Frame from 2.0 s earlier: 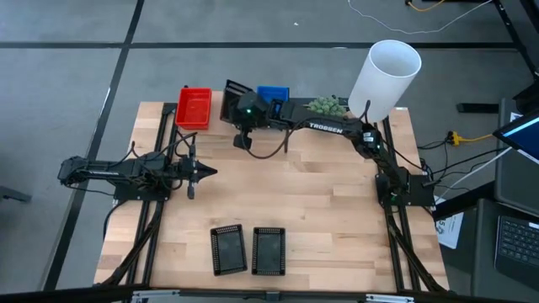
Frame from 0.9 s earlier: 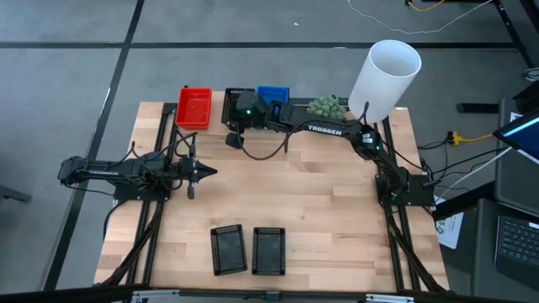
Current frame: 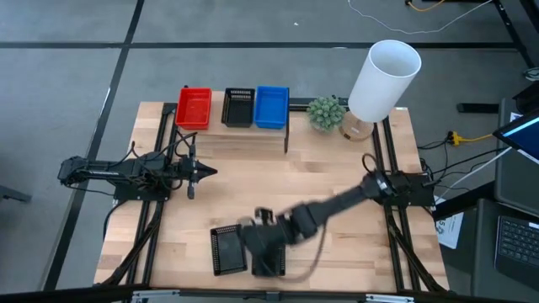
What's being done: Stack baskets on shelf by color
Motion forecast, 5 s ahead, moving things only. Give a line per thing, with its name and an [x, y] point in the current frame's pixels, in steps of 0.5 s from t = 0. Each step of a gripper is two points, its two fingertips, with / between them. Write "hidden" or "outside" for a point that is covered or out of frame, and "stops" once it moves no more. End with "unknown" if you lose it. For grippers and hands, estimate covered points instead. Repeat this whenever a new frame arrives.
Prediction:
black mesh basket: [269, 251] [269, 251] [269, 251] [269, 251] [269, 247] [269, 226] [256, 173] [242, 120] [236, 90] stops
robot's right gripper: [249, 250]/[249, 244] [264, 281]/[265, 275] [270, 279]/[270, 274] [272, 277]/[273, 271] [274, 274]/[275, 269] [273, 248]/[273, 248] [228, 195]/[228, 195] [215, 103]/[215, 103] [234, 117]/[234, 117] [240, 117]/[240, 117] [242, 117]/[242, 117]

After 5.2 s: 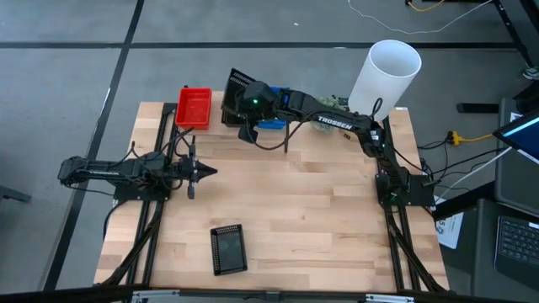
black mesh basket: [238, 93] [239, 101] [238, 107] stops
robot's right gripper: [239, 115]/[239, 115] [241, 118]/[241, 118] [242, 119]/[243, 115] [237, 119]/[239, 113] [237, 122]/[239, 117] [233, 121]/[235, 116] [228, 116]/[229, 111] [235, 118]/[237, 113] [233, 116]/[235, 112] [227, 107]/[229, 102] [228, 153]/[230, 148]

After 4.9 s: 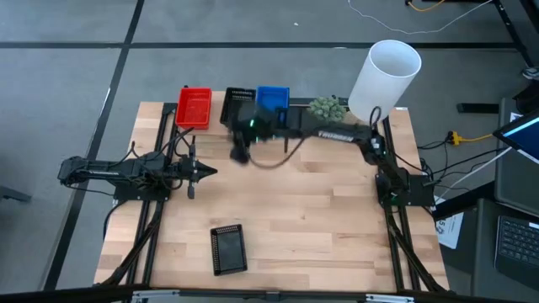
robot's right gripper: [227, 137]/[229, 132] [256, 219]/[257, 213] [287, 203]/[288, 198] [303, 200]/[305, 195] [311, 194]/[312, 189] [318, 190]/[318, 185] [328, 192]/[327, 188] [333, 183]/[333, 178] [338, 179]/[338, 173] stops

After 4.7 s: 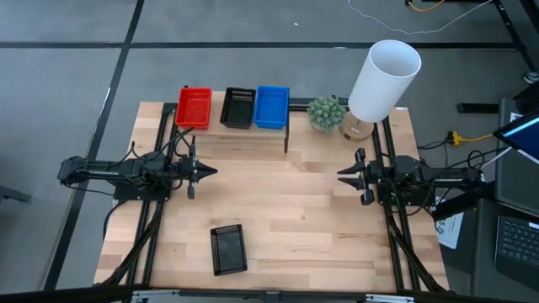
black mesh basket: [228, 250] [228, 250] [228, 250] [228, 250] [228, 250] [228, 250] [228, 250] [233, 244] [237, 211] [225, 96] [229, 99]
robot's left gripper: [217, 171]/[217, 171] [217, 171]/[217, 171] [191, 147]/[191, 147] [192, 133]/[192, 133] [236, 179]/[236, 179] [234, 204]/[234, 205] [227, 223]/[227, 229] [235, 228]/[235, 232] [254, 193]/[254, 193] [223, 71]/[223, 71] [236, 69]/[236, 69]

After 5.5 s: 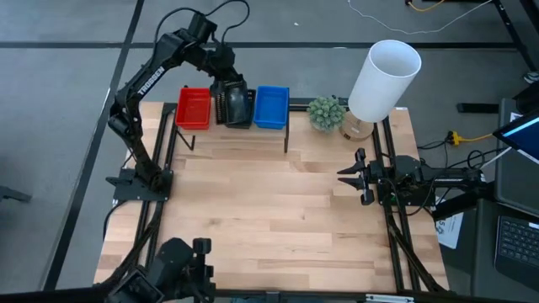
robot's left gripper: [240, 79]/[240, 79] [240, 79]/[240, 79] [240, 78]/[240, 81] [244, 79]/[244, 84] [233, 91]/[232, 95] [229, 97]/[228, 101] [227, 97]/[227, 100] [234, 101]/[234, 105] [234, 139]/[233, 143] [247, 144]/[246, 149] [257, 143]/[258, 147]

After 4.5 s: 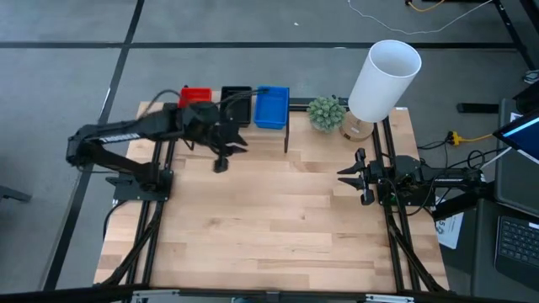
robot's left gripper: [247, 144]/[246, 149] [257, 143]/[258, 147] [228, 161]/[228, 166] [218, 170]/[217, 174] stops

